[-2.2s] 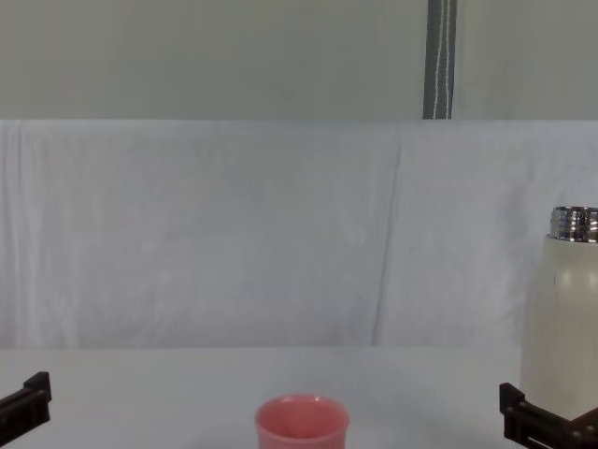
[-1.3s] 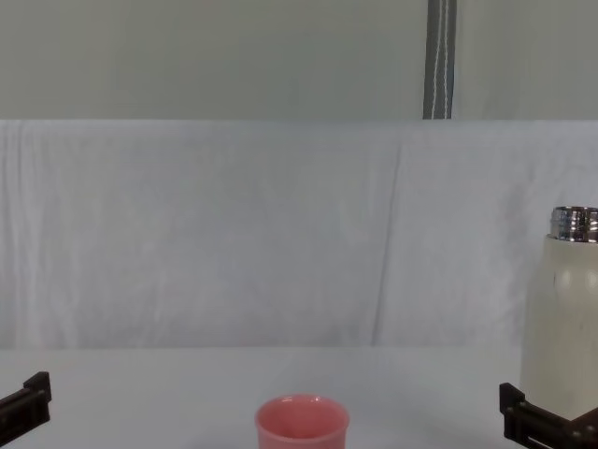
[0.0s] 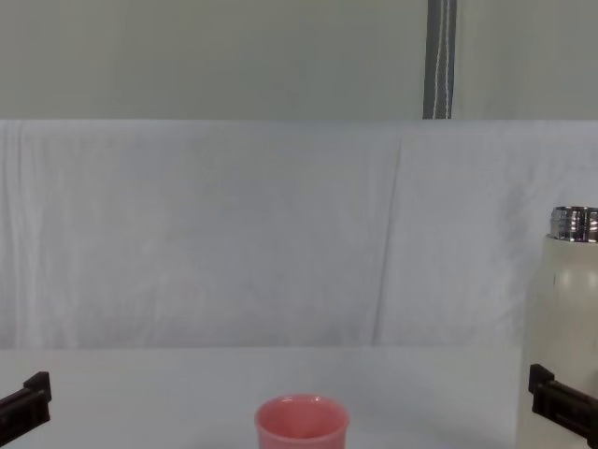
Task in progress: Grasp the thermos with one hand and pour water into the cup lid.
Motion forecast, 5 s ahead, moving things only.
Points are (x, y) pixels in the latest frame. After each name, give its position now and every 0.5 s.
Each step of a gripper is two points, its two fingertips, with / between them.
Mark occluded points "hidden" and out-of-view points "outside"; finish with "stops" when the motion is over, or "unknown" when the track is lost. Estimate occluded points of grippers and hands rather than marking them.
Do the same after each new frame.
cream thermos with steel neck: (565, 348) (565, 348) (566, 348) (566, 348) (567, 347) (568, 347) (559, 328) (548, 304) (533, 290) (502, 315) (472, 340)
robot's right gripper: (532, 365)/outside (532, 345)/outside (534, 342)/outside (530, 333)/outside (525, 330)/outside (527, 330)/outside (529, 315)/outside (522, 290)/outside (487, 290)/(558, 237) (444, 315)/(493, 239) (413, 370)/(449, 287)

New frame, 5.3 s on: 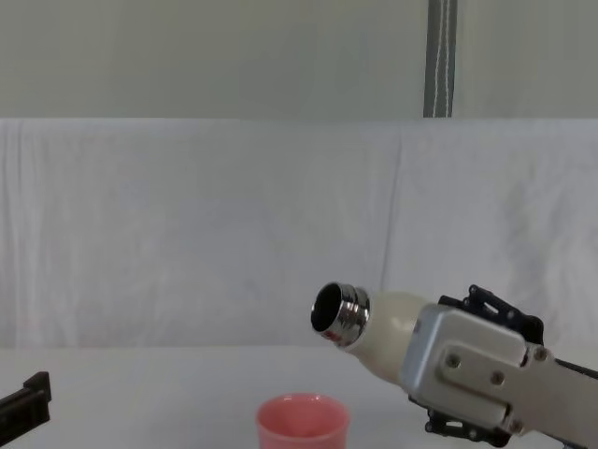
cream thermos with steel neck: (453, 355) (453, 361) (452, 367) (455, 352) (456, 345) (452, 342) (453, 335) stops
robot's right gripper: (410, 386)/(442, 302) (416, 396)/(442, 310) (417, 404)/(435, 317) (421, 388)/(437, 301) (424, 384)/(435, 296) (422, 383)/(431, 295) (424, 376)/(431, 288) (424, 372)/(431, 284) (425, 373)/(431, 286) stops

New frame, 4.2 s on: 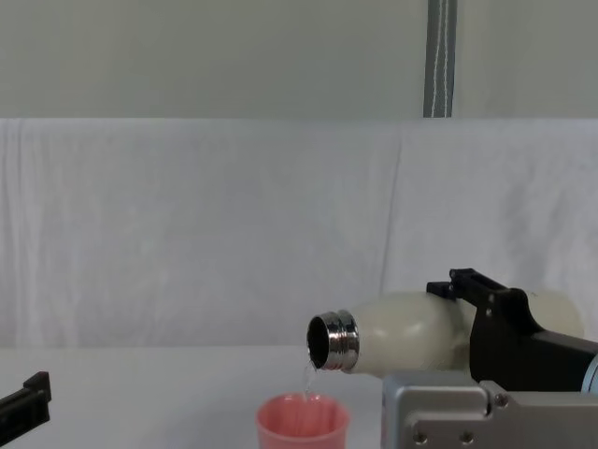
cream thermos with steel neck: (452, 333) (453, 333) (455, 332) (456, 332) (458, 324) (463, 302) (481, 283) (509, 271) (534, 266) (556, 280) (573, 304)
robot's right gripper: (424, 374)/(430, 287) (424, 376)/(430, 289) (427, 376)/(433, 289) (427, 373)/(433, 286) (424, 363)/(440, 276) (420, 328)/(453, 245) (438, 299)/(492, 228) (464, 274)/(534, 224) (487, 260)/(563, 227) (512, 265)/(589, 246) (536, 283)/outside

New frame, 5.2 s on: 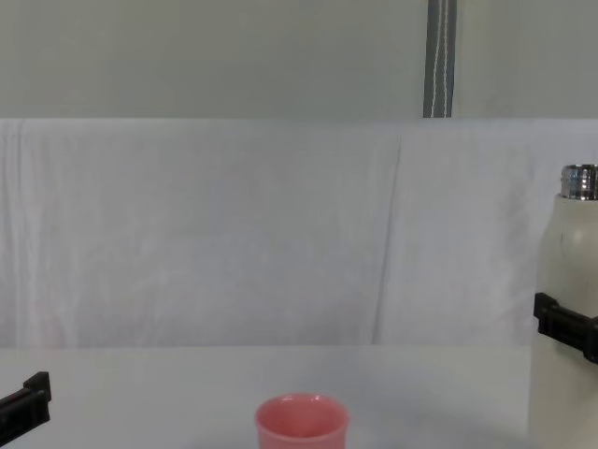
cream thermos with steel neck: (578, 315) (568, 333) (562, 340) (557, 340) (556, 343) (559, 345) stops
robot's right gripper: (537, 293)/outside (526, 313)/outside (521, 319)/outside (516, 319)/(592, 315) (515, 322)/(591, 318) (517, 325)/(593, 321) (518, 326)/(594, 322) (516, 326)/(596, 321) (518, 317)/(596, 316) (520, 311)/outside (529, 311)/outside

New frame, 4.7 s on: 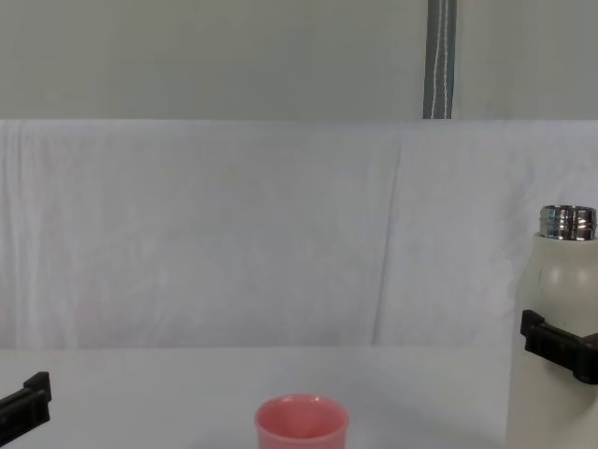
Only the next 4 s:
robot's right gripper: (524, 310)/outside (531, 313)/outside (547, 331)/outside (511, 377)/(596, 367) (466, 426)/(550, 410) outside/(530, 438) outside/(528, 443) outside/(527, 432) (446, 447)/(530, 431)

